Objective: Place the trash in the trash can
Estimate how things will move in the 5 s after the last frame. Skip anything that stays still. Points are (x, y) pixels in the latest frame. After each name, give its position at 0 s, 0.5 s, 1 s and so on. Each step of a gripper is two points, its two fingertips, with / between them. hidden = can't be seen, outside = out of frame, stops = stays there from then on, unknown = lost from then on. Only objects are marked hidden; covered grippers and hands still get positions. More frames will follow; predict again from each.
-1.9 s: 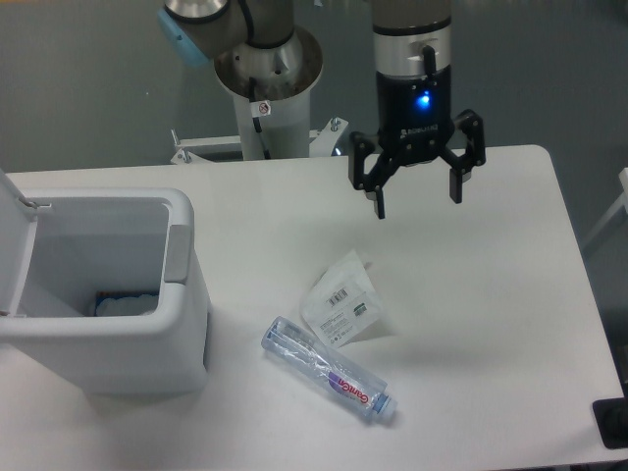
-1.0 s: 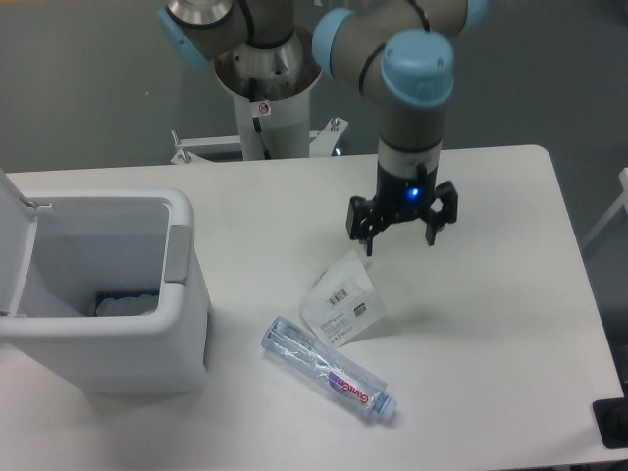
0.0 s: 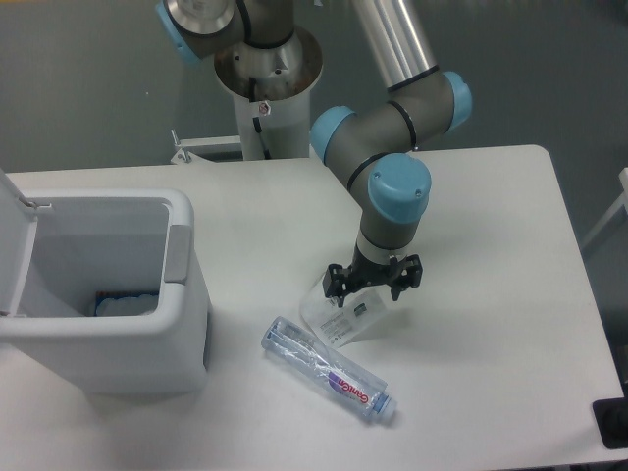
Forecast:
white plastic wrapper: (343, 301) (339, 304) (347, 303) (368, 308) (325, 249) (214, 185) (129, 194) (98, 234) (90, 256) (107, 280) (123, 293)
gripper: (392, 297)/(342, 303) (372, 306)/(367, 307) (371, 306)/(371, 306) (397, 305)/(397, 305) (343, 232)/(343, 232) (205, 129)/(205, 129) (99, 159)/(99, 159) (67, 223)/(67, 223) (69, 249)/(69, 249) (120, 270)/(52, 227) (279, 252)/(207, 236)

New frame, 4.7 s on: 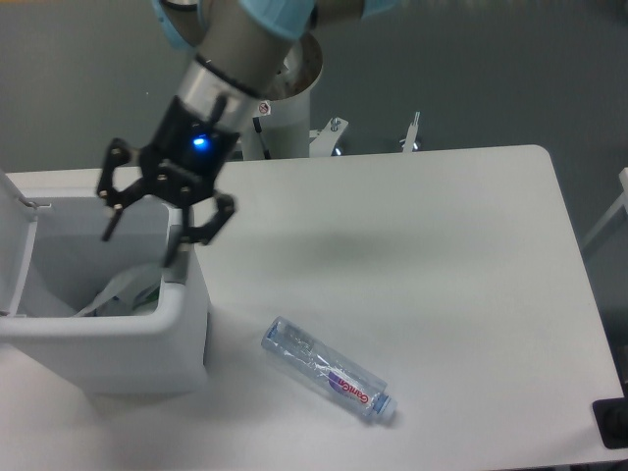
clear plastic bottle: (328, 369) (328, 369) (328, 369) (328, 369) (328, 369) (327, 369) (327, 368) (325, 370) (283, 348) (236, 324) (189, 307)
gripper: (175, 260)/(101, 226) (352, 252)/(289, 252) (416, 303)/(370, 329) (418, 344)/(375, 374) (407, 372)/(368, 407) (398, 379)/(361, 415) (386, 386)/(355, 416) (379, 390)/(358, 410) (454, 372)/(424, 395) (364, 342)/(313, 358) (207, 312)/(147, 319)

